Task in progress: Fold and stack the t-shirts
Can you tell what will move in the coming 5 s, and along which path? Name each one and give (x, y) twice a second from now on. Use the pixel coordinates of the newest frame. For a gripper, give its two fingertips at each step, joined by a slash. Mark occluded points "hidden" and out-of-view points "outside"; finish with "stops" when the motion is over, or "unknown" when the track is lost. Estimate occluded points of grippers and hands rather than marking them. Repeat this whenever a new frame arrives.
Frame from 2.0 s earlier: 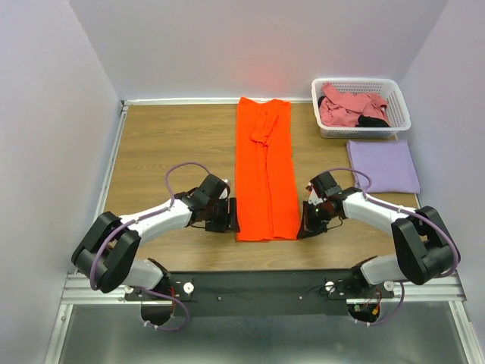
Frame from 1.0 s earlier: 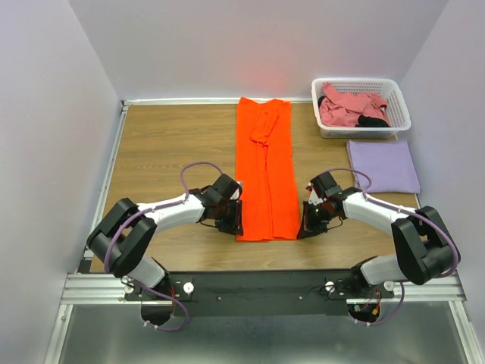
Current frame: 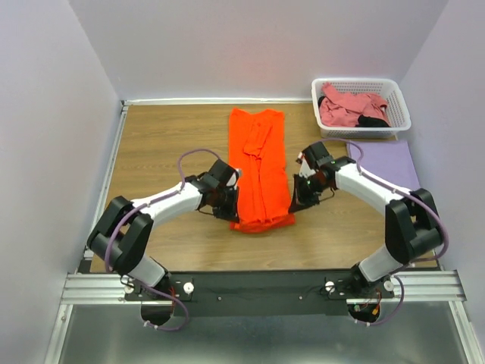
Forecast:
orange t-shirt: (259, 171) (258, 158) (258, 155) (258, 154) (258, 154) (258, 154) (257, 157) (255, 162) (253, 164) stops
robot's left gripper: (239, 221)/(239, 221) (228, 175)/(228, 175) (230, 165)/(230, 165) (225, 162)/(228, 162) (220, 151)/(229, 152) (243, 185)/(247, 186) (244, 189)/(248, 190) (238, 202)/(242, 203) (233, 187)/(235, 187) (224, 154)/(226, 154) (229, 178)/(230, 178)
robot's right gripper: (290, 211)/(290, 211) (288, 172)/(288, 172) (288, 165)/(288, 165) (287, 165)/(287, 165) (277, 156)/(280, 156) (264, 169)/(264, 169) (260, 163)/(261, 163) (266, 146)/(266, 146) (268, 188)/(269, 188) (270, 195)/(271, 195) (267, 201)/(268, 201)

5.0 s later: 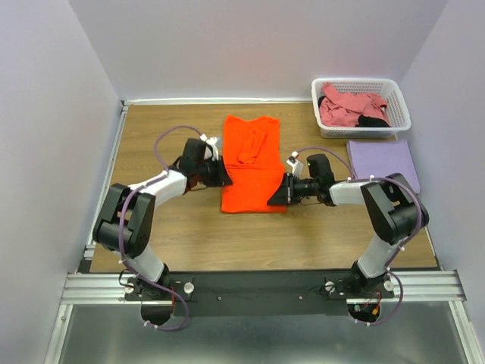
orange t-shirt: (252, 165) (252, 165) (252, 165) (252, 165) (252, 165) (252, 165) (252, 166) (252, 168) (253, 170) (255, 178) (256, 178)
robot's left gripper: (230, 183)/(232, 183) (225, 200)/(225, 200) (198, 185)/(219, 185) (190, 184)/(213, 184) (198, 191)/(220, 193) (202, 196)/(223, 198) (211, 203)/(227, 206) (218, 207)/(229, 209) (228, 209)/(228, 209) (231, 235)/(231, 235) (227, 195)/(227, 195)
robot's right gripper: (268, 202)/(268, 203) (273, 206)/(273, 206) (278, 194)/(285, 195) (270, 206)/(284, 207) (272, 208)/(283, 208) (277, 209)/(277, 209) (277, 209)/(277, 209) (277, 209)/(277, 209) (276, 211)/(276, 211) (287, 235)/(287, 235) (285, 197)/(285, 197)

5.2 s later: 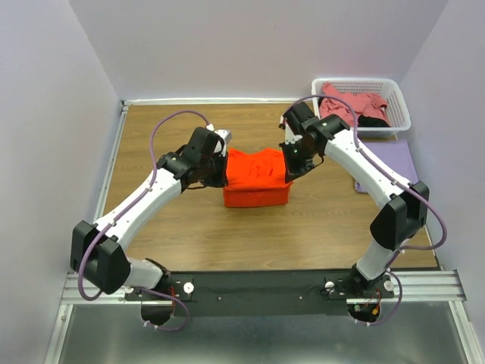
orange t-shirt: (257, 178) (257, 180) (255, 182) (256, 182) (255, 173) (254, 165) (254, 164) stops
robot's left gripper: (227, 183)/(227, 183) (229, 181)/(229, 181) (223, 206)/(223, 206) (228, 180)/(228, 180) (230, 151)/(230, 151) (231, 147)/(232, 147) (222, 137)/(229, 136) (240, 142)/(241, 142) (231, 139)/(238, 138) (228, 149)/(233, 149) (228, 179)/(232, 178)
robot's right gripper: (287, 181)/(287, 181) (284, 187)/(284, 187) (285, 210)/(285, 210) (284, 194)/(284, 194) (280, 168)/(280, 168) (278, 159)/(281, 160) (278, 144)/(286, 145) (268, 155)/(275, 156) (279, 146)/(286, 148) (259, 163)/(263, 165) (263, 182)/(266, 186)

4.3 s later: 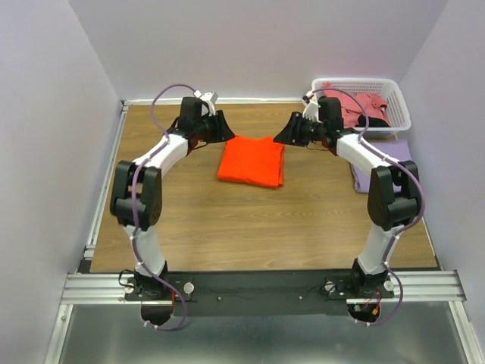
orange t-shirt: (252, 161) (252, 161) (252, 161) (252, 162) (252, 161) (253, 160) (252, 160) (252, 160) (254, 162) (252, 166) (252, 174)
robot's left gripper: (225, 136)/(234, 136) (229, 175)/(233, 174) (222, 183)/(227, 181) (192, 160)/(201, 159) (197, 167)/(207, 167) (255, 168)/(265, 173) (275, 178)/(282, 185) (276, 182)/(277, 182) (275, 187)/(275, 187) (277, 185)/(277, 185) (277, 179)/(282, 183)
robot's right gripper: (273, 141)/(279, 142) (254, 176)/(258, 179) (267, 176)/(270, 180) (230, 175)/(233, 178) (234, 175)/(239, 178) (300, 147)/(318, 154) (316, 164)/(335, 173) (310, 165)/(327, 175) (289, 166)/(300, 177) (257, 168)/(266, 176) (264, 179)/(264, 179)

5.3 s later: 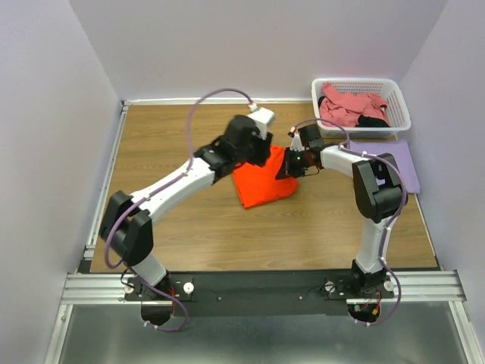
orange t-shirt: (262, 177) (303, 171) (341, 165) (364, 162) (376, 160) (381, 161) (386, 162) stops
robot's left gripper: (257, 148)/(268, 153) (187, 153)/(203, 154) (167, 152)/(191, 150) (165, 152)/(190, 150) (165, 152)/(190, 150) (165, 152)/(190, 150) (166, 153)/(190, 151) (169, 153)/(193, 151) (174, 154)/(197, 152) (173, 149)/(197, 146) (152, 159)/(178, 151)
robot's right gripper: (278, 178)/(278, 178) (320, 171)/(320, 171) (361, 158)/(361, 158) (385, 155)/(385, 155) (398, 153)/(398, 153) (398, 157)/(398, 157) (407, 162)/(407, 162) (405, 158)/(427, 163) (413, 147)/(438, 161) (384, 143)/(410, 158) (384, 161)/(412, 174)

